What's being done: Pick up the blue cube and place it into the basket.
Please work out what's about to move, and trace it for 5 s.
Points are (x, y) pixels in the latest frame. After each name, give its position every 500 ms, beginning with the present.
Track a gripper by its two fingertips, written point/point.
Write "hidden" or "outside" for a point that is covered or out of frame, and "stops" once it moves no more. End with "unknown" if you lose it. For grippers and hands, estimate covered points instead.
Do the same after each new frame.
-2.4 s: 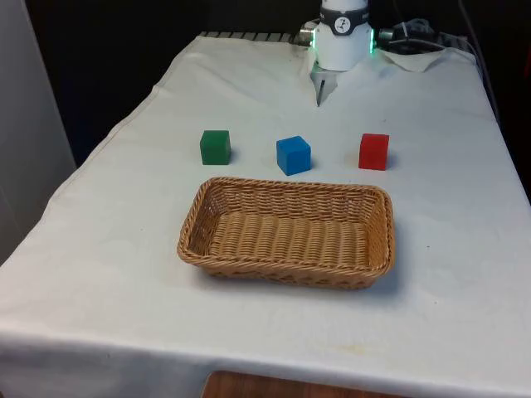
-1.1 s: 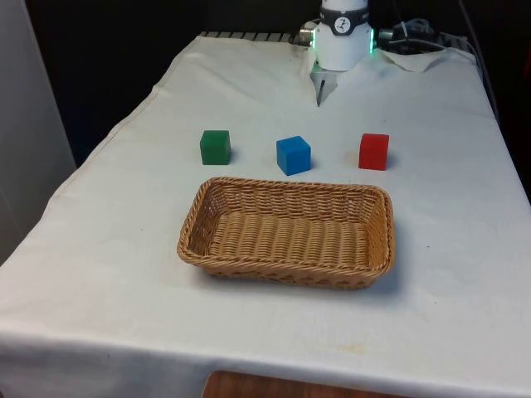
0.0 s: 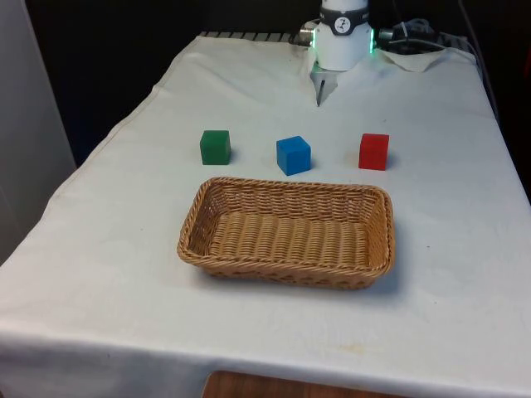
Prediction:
black two-finger gripper: outside outside outside outside outside (312, 45)/(354, 65) (312, 68)/(350, 89) (309, 89)/(342, 110) (304, 110)/(333, 131) (296, 126)/(321, 148) (291, 134)/(314, 156)

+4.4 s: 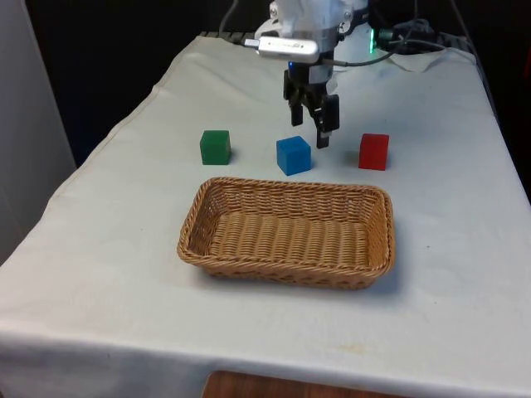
blue cube: (294, 155) (294, 155) (293, 155) (292, 154) (292, 146) (293, 127) (293, 107) (293, 88) (292, 71) (291, 56) (290, 44)
black two-finger gripper: (297, 124)/(322, 147) (292, 133)/(316, 155) (286, 141)/(306, 160) (280, 149)/(296, 165) (276, 147)/(291, 160) (276, 128)/(292, 140) (276, 109)/(293, 120) (274, 92)/(295, 101) (272, 77)/(296, 85) (270, 64)/(297, 70) (267, 52)/(298, 57)

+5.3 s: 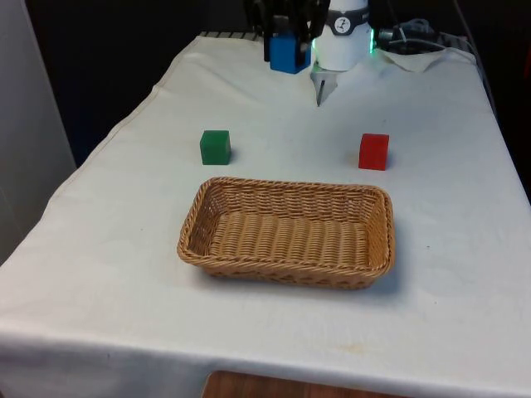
blue cube: (290, 52) (288, 70) (283, 85) (278, 97) (279, 116) (289, 151) (296, 185) (296, 206) (296, 227) (296, 235) (296, 235)
black two-finger gripper: (268, 61)/(300, 66) (265, 79)/(298, 84) (260, 94)/(295, 100) (256, 107)/(293, 113) (257, 128)/(296, 133) (266, 164)/(307, 170) (272, 199)/(314, 205) (273, 221)/(314, 225) (274, 242)/(315, 246) (275, 251)/(315, 254) (275, 251)/(315, 254)

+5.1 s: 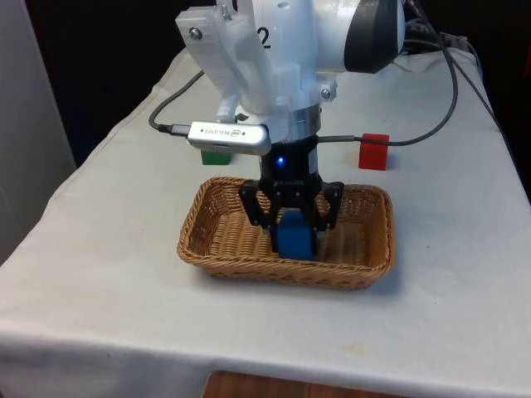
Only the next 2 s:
black two-finger gripper: (275, 251)/(315, 254) (271, 242)/(324, 245) (266, 231)/(334, 234) (271, 210)/(340, 213) (276, 190)/(346, 192)

